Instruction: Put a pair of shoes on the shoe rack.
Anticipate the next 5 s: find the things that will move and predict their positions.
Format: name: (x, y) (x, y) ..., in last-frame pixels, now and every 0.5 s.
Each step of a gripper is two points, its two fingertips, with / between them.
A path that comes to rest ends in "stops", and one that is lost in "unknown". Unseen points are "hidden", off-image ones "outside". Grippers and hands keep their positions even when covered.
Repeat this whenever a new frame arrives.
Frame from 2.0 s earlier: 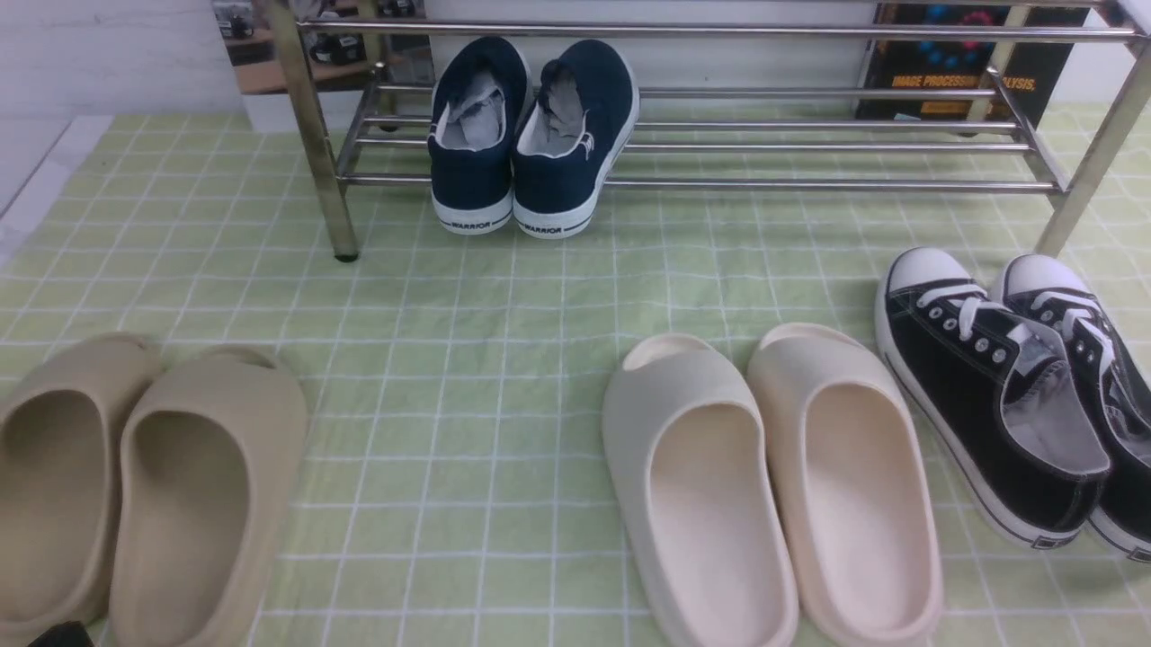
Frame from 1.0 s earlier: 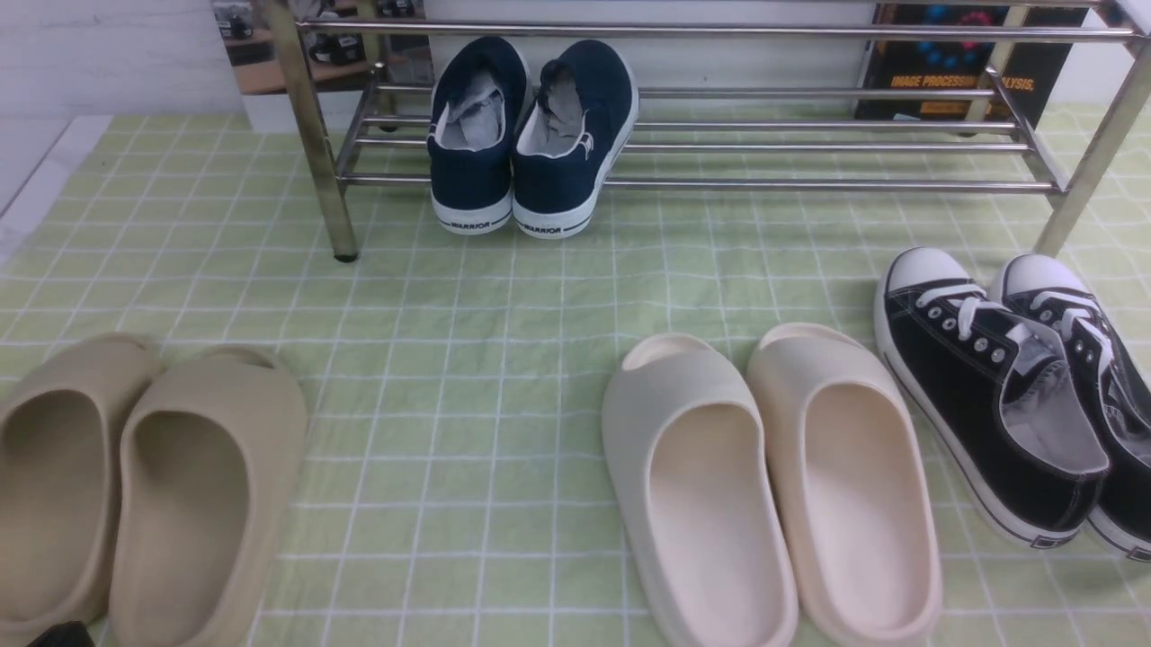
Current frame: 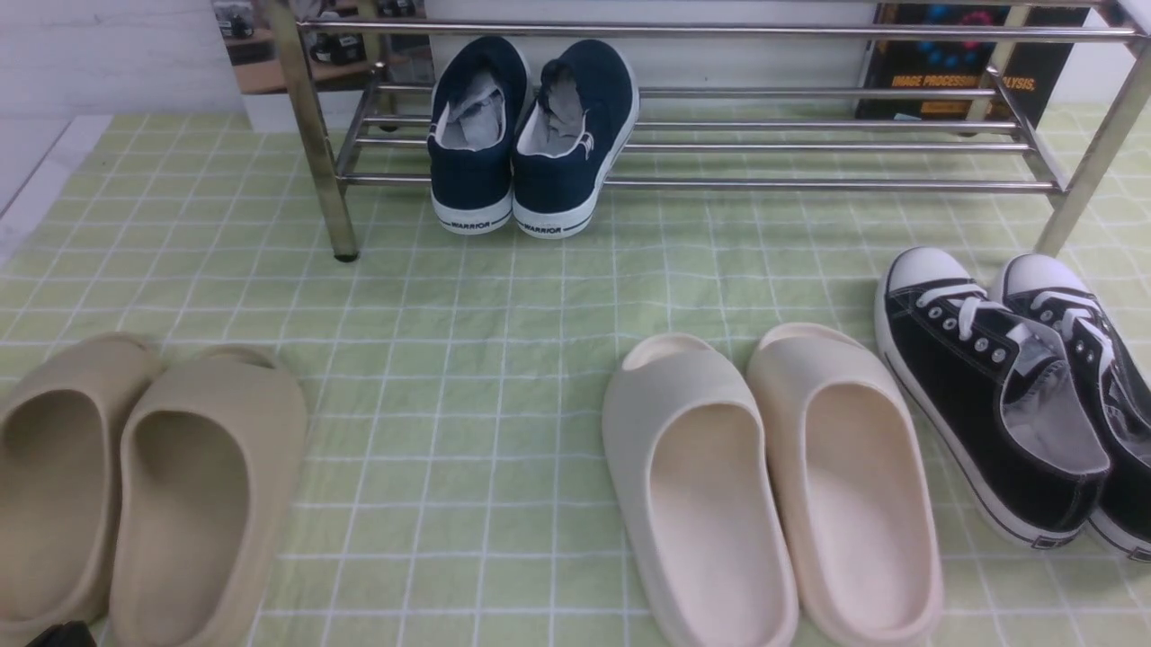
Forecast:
black canvas sneaker with white laces: (991, 395) (991, 395) (991, 395) (991, 395) (995, 406) (928, 257) (830, 168) (806, 142) (795, 143) stops
robot's right gripper: outside outside (1032, 439)/(1074, 423) (1003, 468)/(1009, 466) (1010, 450)/(1012, 449) (935, 292)/(937, 291) (832, 198)/(834, 197) (807, 173)/(811, 172) (827, 145)/(879, 121) (877, 246)/(880, 244) (819, 241)/(819, 241)

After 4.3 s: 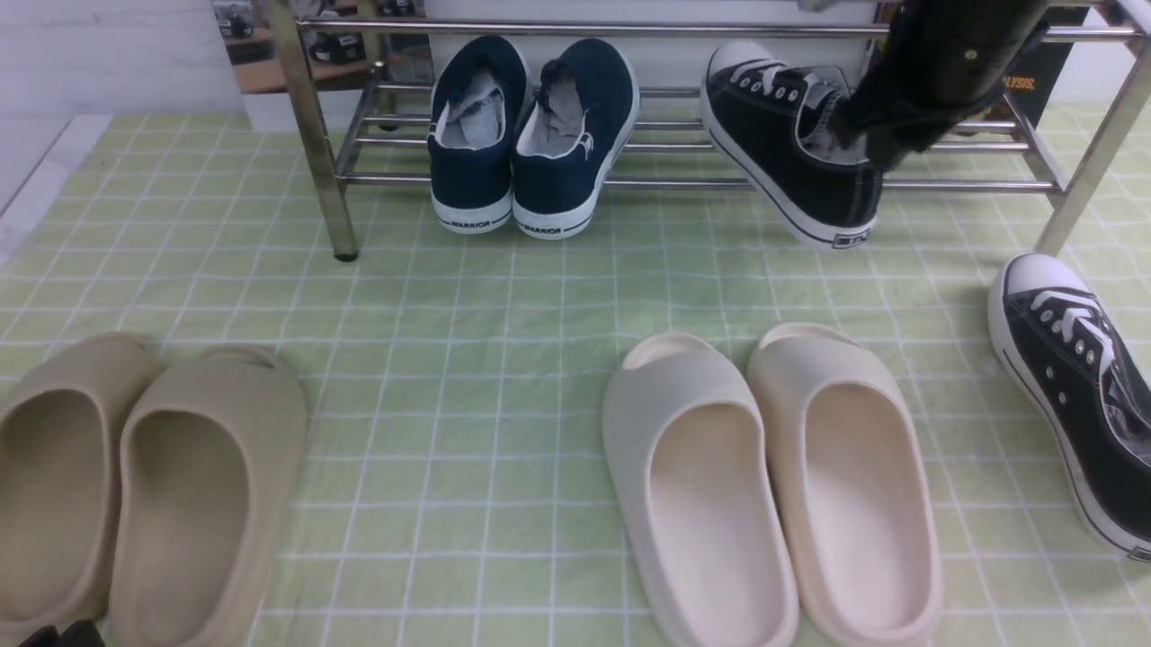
black canvas sneaker with white laces: (1088, 403) (1088, 403) (1088, 403) (1088, 403) (1089, 403) (1096, 391) (1102, 329) (1053, 239) (955, 169) (917, 150) (912, 142)
robot's right gripper: (872, 167)/(906, 149) (833, 247)/(833, 247) (845, 223)/(845, 223) (1097, 288)/(1099, 288) (1135, 438)/outside (1087, 478)/(1110, 473) (1111, 344)/(1115, 344) (1043, 270)/(1046, 269) (942, 189)/(945, 188) (909, 172)/(912, 171) (900, 163)/(903, 162)

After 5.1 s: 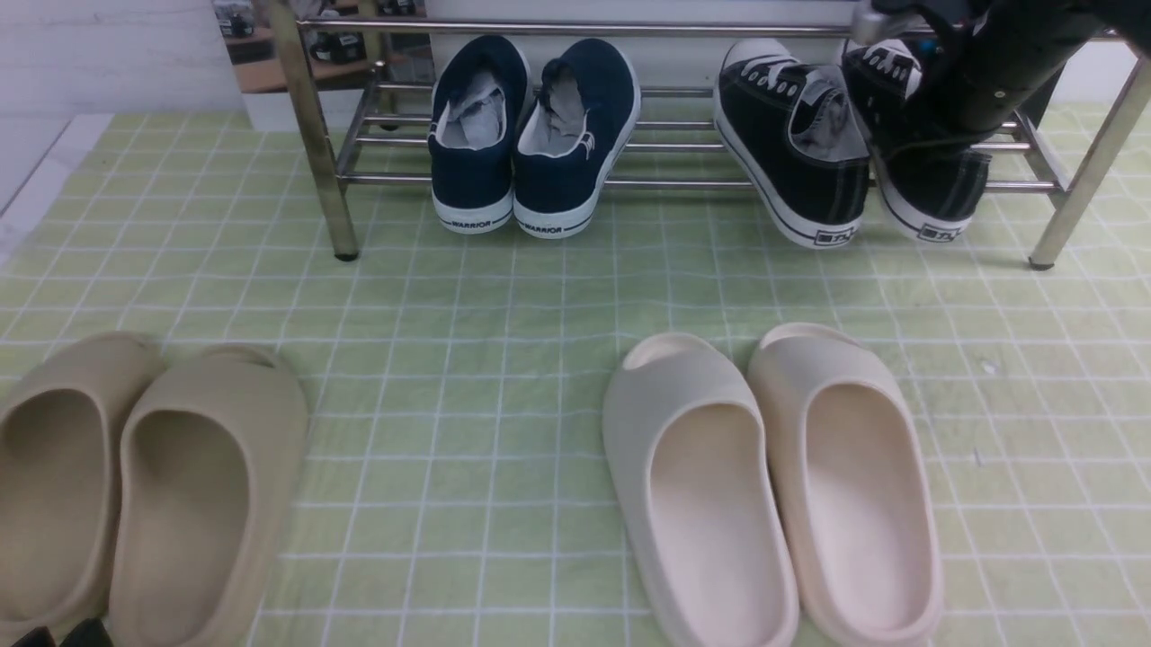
black canvas sneaker with white laces: (912, 140) (904, 141) (896, 141) stops
robot's right gripper: (900, 164)/(902, 162) (884, 162)/(887, 160) (906, 145)/(951, 129) (930, 243)/(931, 243) (943, 211)/(943, 211) outside outside outside outside outside outside

